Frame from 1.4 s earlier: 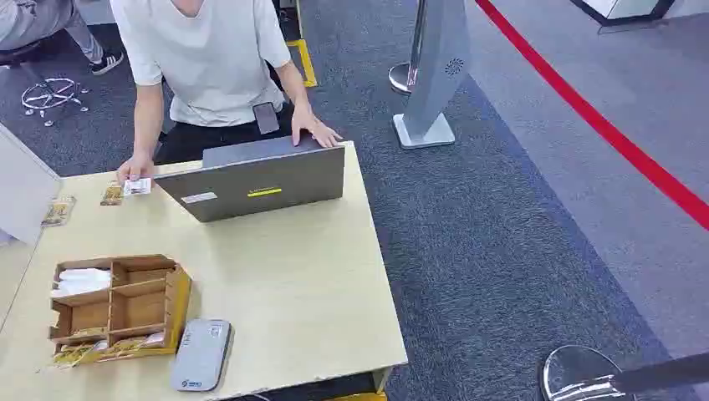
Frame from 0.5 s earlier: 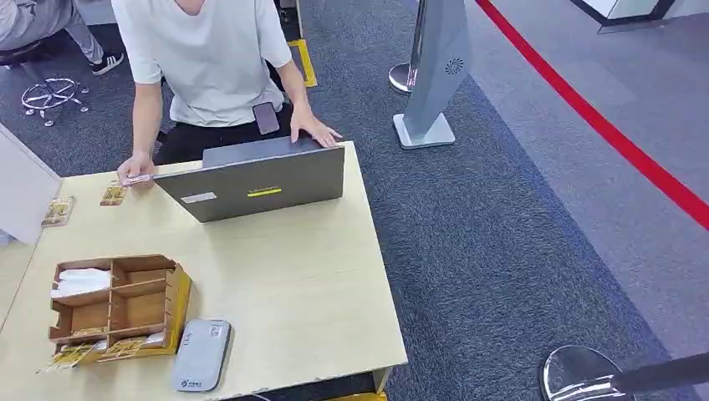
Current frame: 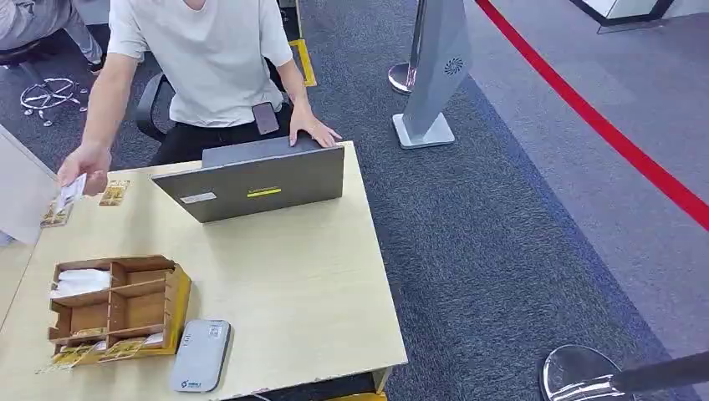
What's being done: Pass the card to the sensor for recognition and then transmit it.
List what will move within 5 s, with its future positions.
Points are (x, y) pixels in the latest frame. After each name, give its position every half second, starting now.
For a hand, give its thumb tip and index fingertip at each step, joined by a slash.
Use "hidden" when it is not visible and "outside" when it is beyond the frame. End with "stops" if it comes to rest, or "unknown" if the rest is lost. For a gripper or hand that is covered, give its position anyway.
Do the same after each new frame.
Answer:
white card: (71, 192) (85, 195) (99, 198) (114, 204) (131, 224) (149, 259) (169, 306) (185, 345) (189, 354) (182, 336) (157, 273)
human hand on the left: (63, 185)/(62, 193) (86, 191)/(83, 200) (110, 197)/(103, 208) (132, 198)/(123, 210) (147, 182)/(138, 191) (154, 176)/(145, 182) (155, 175)/(145, 181) (156, 175)/(146, 181) (156, 175)/(146, 181) (157, 175)/(146, 181) (136, 158)/(129, 169)
five-fingered robot hand: outside outside outside (122, 207)/(121, 194) (142, 228)/(142, 215) (160, 263)/(160, 251) (178, 309)/(177, 295) (192, 347)/(192, 333) (195, 357)/(195, 343) (192, 339)/(192, 325) (169, 284)/(161, 256)

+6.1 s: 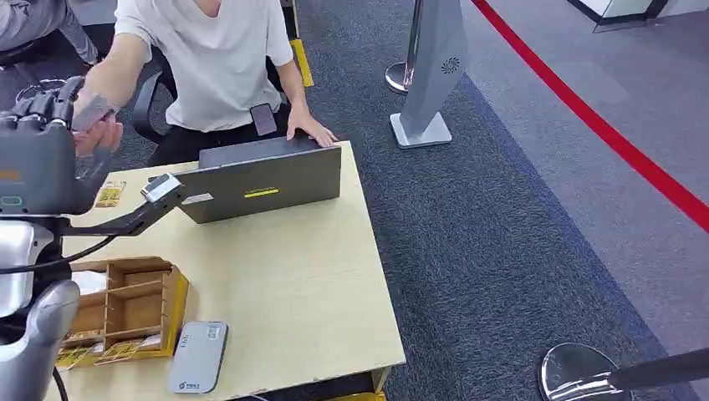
white card: (91, 114) (111, 142) (131, 170) (136, 184) (118, 178) (132, 182) (156, 189) stops
yellow card: (120, 350) (120, 350) (120, 350) (120, 350) (120, 350) (120, 350) (120, 350) (119, 350) (117, 348) (108, 317) (79, 218)
human hand on the left: (76, 112)/(81, 138) (99, 136)/(104, 163) (121, 161)/(128, 187) (128, 171)/(135, 198) (109, 170)/(110, 184) (126, 173)/(115, 184) (169, 165)/(155, 180) (210, 136)/(201, 142) (237, 126)/(241, 137) (192, 133)/(186, 148) (179, 134)/(166, 152)
human hand on the right: (289, 140)/(325, 146) (290, 140)/(324, 146) (290, 140)/(324, 146) (290, 140)/(323, 146) (290, 140)/(323, 146) (295, 136)/(327, 146) (291, 130)/(315, 141) (270, 127)/(281, 134) (256, 124)/(267, 132) (189, 113)/(191, 131) (106, 129)/(99, 147)
five-fingered robot hand: (106, 146)/(79, 81) (121, 240)/(94, 170) (135, 334)/(109, 259) (139, 377)/(117, 301) (129, 382)/(108, 307) (116, 383)/(93, 310) (115, 377)/(92, 311) (122, 367)/(106, 320) (116, 353)/(113, 339) (109, 322)/(108, 308) (81, 223)/(81, 209)

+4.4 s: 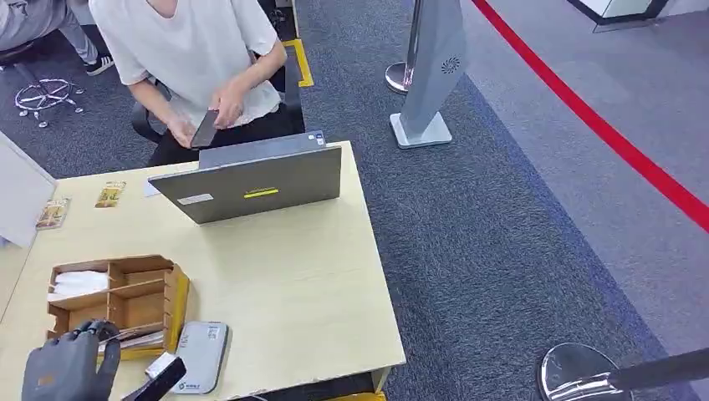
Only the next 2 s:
yellow card: (115, 337) (82, 237) (67, 142) (151, 193) (110, 196)
human hand on the left: (194, 133)/(193, 146) (183, 134)/(166, 152) (166, 135)/(166, 152) (163, 135)/(164, 148) (173, 130)/(174, 151)
human hand on the right: (212, 109)/(216, 125) (114, 127)/(107, 147) (73, 135)/(69, 146) (151, 176)/(156, 182) (115, 184)/(119, 194)
five-fingered robot hand: (114, 342)/(113, 328) (87, 242)/(88, 228) (60, 148)/(54, 133) (96, 208)/(25, 114) outside

